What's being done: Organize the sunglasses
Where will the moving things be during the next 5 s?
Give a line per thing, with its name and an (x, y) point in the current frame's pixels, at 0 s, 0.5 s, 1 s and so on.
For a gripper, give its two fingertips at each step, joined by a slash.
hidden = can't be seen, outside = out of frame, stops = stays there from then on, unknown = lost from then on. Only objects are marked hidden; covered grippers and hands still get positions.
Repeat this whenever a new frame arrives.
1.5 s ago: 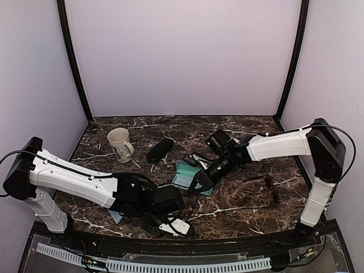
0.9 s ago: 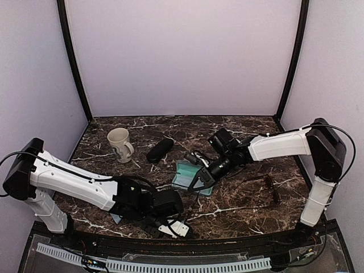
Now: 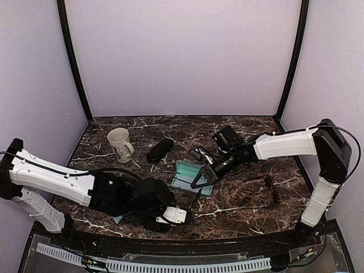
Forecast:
black aviator sunglasses: (189, 193) (189, 183) (189, 173) (189, 165) (189, 165) (191, 168) (191, 172) (190, 175) stops
robot's left gripper: (175, 200)/(170, 224) (146, 150)/(162, 165) (145, 161)/(162, 166) (155, 165)/(171, 170) (157, 167)/(175, 172) (173, 171)/(188, 179) (177, 166)/(191, 176) (176, 164)/(193, 175) (178, 171)/(194, 184) (188, 178)/(200, 190) (187, 182)/(195, 191)
robot's right gripper: (193, 187)/(193, 186) (198, 163)/(198, 162) (199, 155)/(200, 155) (200, 155)/(200, 155) (200, 155)/(200, 155) (199, 155)/(200, 155) (198, 162)/(199, 162) stops

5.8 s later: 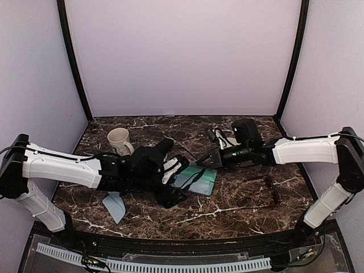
robot's left gripper: (175, 181)/(187, 198) (177, 181)/(188, 195) (185, 177)/(195, 188) (185, 176)/(193, 185) (187, 178)/(192, 184) (177, 176)/(191, 191) (169, 185)/(177, 198) (171, 191)/(177, 201) (176, 191)/(181, 198) (178, 191)/(180, 196) (177, 192)/(179, 195)

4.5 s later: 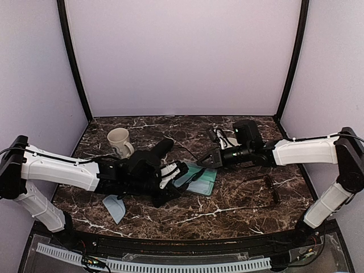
black aviator sunglasses: (188, 175) (189, 177) (189, 180) (190, 181) (191, 182) (191, 183) (191, 184) (192, 185) (192, 187) (191, 191) (191, 194)
robot's left gripper: (178, 191)/(180, 196) (176, 192)/(178, 195) (176, 194)/(178, 197) (176, 195)/(178, 199) (177, 195)/(178, 199) (177, 195)/(178, 199) (177, 197)/(179, 200) (178, 197)/(179, 201) (179, 197)/(180, 200) (179, 199)/(180, 203) (180, 203)/(181, 207)
robot's right gripper: (198, 163)/(198, 163) (197, 166)/(200, 166) (194, 165)/(201, 165) (193, 167)/(200, 166) (187, 175)/(195, 173) (187, 177)/(197, 172) (190, 178)/(199, 168) (194, 181)/(202, 169) (195, 193)/(201, 178) (196, 195)/(200, 182) (193, 200)/(196, 185)

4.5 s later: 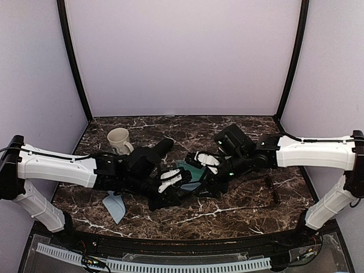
black aviator sunglasses: (191, 191) (191, 194) (191, 197) (191, 200) (191, 202) (192, 205) (192, 202) (192, 191) (192, 183) (190, 181) (191, 184)
robot's left gripper: (179, 200)/(180, 204) (180, 204)/(181, 208) (179, 206)/(179, 210) (178, 207)/(178, 211) (178, 209)/(177, 213) (177, 207)/(177, 216) (175, 198)/(176, 213) (156, 172)/(164, 187) (157, 172)/(166, 186) (159, 172)/(168, 186) (161, 175)/(170, 189)
robot's right gripper: (196, 196)/(200, 183) (193, 200)/(196, 186) (193, 202)/(196, 189) (194, 206)/(195, 196) (195, 207)/(195, 201) (194, 206)/(195, 202) (196, 205)/(197, 202) (196, 187)/(198, 185) (192, 183)/(194, 182) (191, 182)/(194, 180) (193, 185)/(195, 182)

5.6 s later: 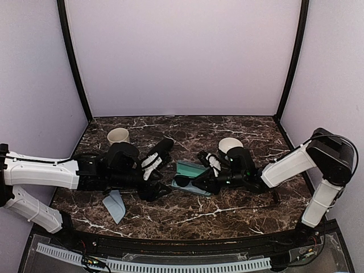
black aviator sunglasses: (192, 183) (194, 182) (195, 185) (196, 186) (197, 187) (197, 187) (197, 187) (197, 187) (197, 187) (196, 187) (194, 186)
robot's left gripper: (163, 178)/(171, 191) (165, 178)/(173, 191) (166, 178)/(174, 192) (166, 179)/(174, 192) (166, 179)/(174, 193) (167, 180)/(175, 193) (166, 178)/(177, 186) (167, 173)/(179, 176) (170, 175)/(181, 177) stops
robot's right gripper: (193, 183)/(195, 180) (194, 181)/(196, 179) (194, 184)/(197, 181) (194, 182)/(197, 180) (195, 184)/(200, 181) (196, 186)/(204, 181) (209, 186)/(217, 184) (210, 198)/(221, 197) (206, 198)/(216, 198) (202, 195)/(212, 195) (201, 193)/(211, 193)

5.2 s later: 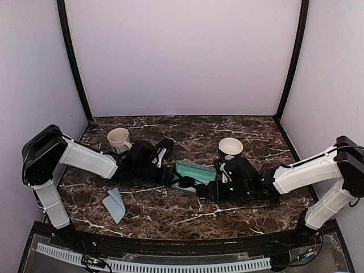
robot's left gripper: (171, 177)/(181, 179) (171, 177)/(181, 179) (171, 177)/(181, 178) (171, 176)/(181, 178) (171, 176)/(181, 178) (171, 177)/(181, 179) (171, 177)/(181, 179) (171, 177)/(181, 179) (171, 177)/(181, 179) (168, 176)/(179, 178) (164, 173)/(176, 176)
robot's right gripper: (202, 193)/(213, 193) (202, 196)/(214, 196) (200, 199)/(211, 199) (196, 198)/(207, 198) (195, 195)/(206, 195) (196, 193)/(208, 192) (196, 193)/(208, 192) (196, 192)/(209, 191) (198, 192)/(212, 191) (202, 188)/(216, 187) (216, 169)/(231, 170)

